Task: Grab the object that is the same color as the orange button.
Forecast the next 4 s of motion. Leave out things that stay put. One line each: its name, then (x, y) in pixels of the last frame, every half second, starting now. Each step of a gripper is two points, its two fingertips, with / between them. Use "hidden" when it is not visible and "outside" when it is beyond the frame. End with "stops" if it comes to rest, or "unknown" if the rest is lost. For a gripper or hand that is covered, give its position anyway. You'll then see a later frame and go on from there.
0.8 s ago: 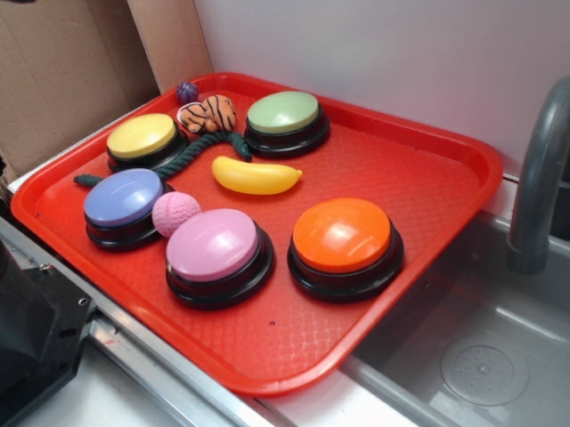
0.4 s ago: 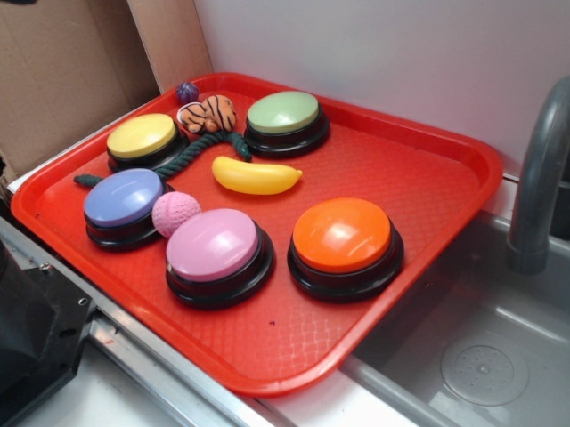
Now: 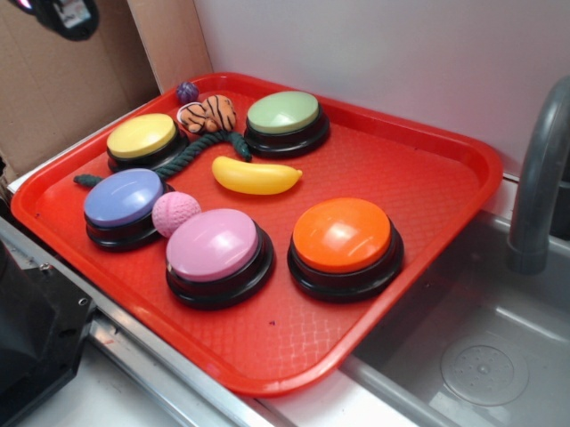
orange striped tiger toy: (208, 115) (208, 115) (208, 115) (207, 115) (206, 116) (205, 116) (190, 103) (195, 59) (198, 33)
robot's right gripper: (52, 16)/(89, 34) (119, 37)/(150, 59) (160, 74)/(187, 94) (183, 92)/(209, 113) (196, 111)/(217, 132) (200, 120)/(214, 134) (185, 108)/(201, 119) (178, 45)/(203, 55) (187, 54)/(217, 66)

